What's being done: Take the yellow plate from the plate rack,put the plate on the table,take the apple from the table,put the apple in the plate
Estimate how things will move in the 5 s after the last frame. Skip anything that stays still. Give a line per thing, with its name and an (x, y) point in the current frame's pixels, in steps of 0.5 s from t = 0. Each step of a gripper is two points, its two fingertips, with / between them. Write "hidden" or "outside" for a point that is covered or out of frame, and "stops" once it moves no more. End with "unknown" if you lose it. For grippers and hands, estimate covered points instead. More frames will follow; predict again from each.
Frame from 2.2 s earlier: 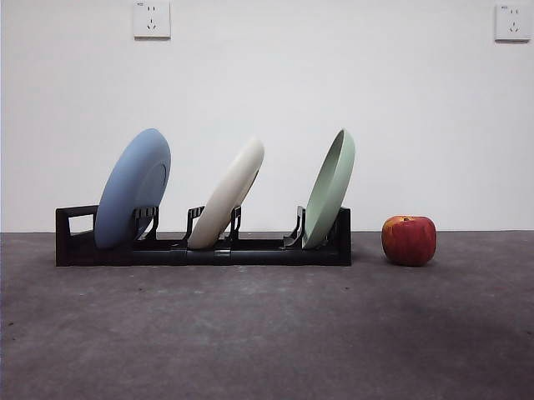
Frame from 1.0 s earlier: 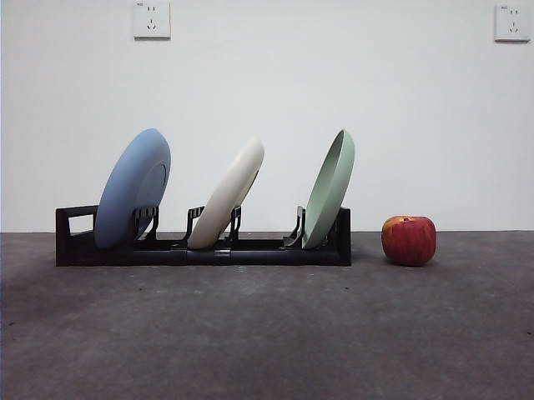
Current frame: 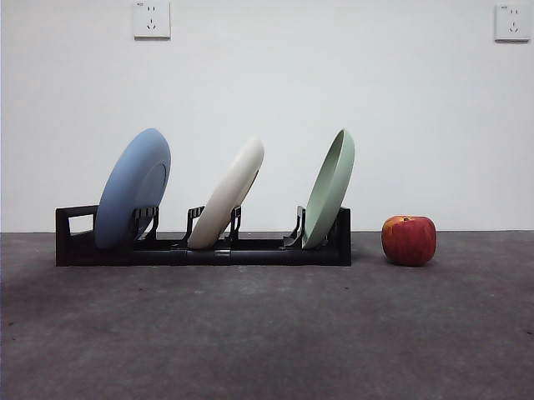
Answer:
pale yellow plate: (226, 193) (226, 193) (226, 193) (226, 193) (229, 191) (242, 128) (230, 113) (210, 118) (202, 261) (209, 306) (212, 308)
left gripper: outside (174, 47)/(216, 14) (221, 147)/(263, 144) (248, 170)/(258, 169) (249, 170)/(256, 170) (256, 89)/(263, 89) (244, 87)/(252, 87) (227, 116)/(234, 116) (216, 294)/(221, 287) (232, 362)/(228, 326) (250, 167)/(270, 147)

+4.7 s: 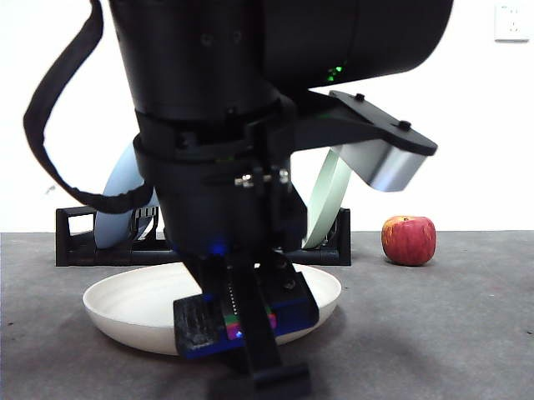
red apple: (409, 241) (409, 241) (409, 241) (409, 241) (409, 241) (419, 237) (318, 182) (247, 201) (236, 269) (233, 274) (230, 274)
left gripper: (244, 371)/(234, 321) (255, 37)/(293, 36) outside outside outside outside outside outside outside outside outside
right gripper: outside outside (429, 118)/(496, 147) (372, 180)/(429, 194) (374, 231)/(433, 240) (389, 233)/(441, 235) (284, 172)/(345, 180) (207, 193)/(274, 193) (194, 268)/(258, 253) (191, 215)/(266, 218) (267, 66)/(339, 108)

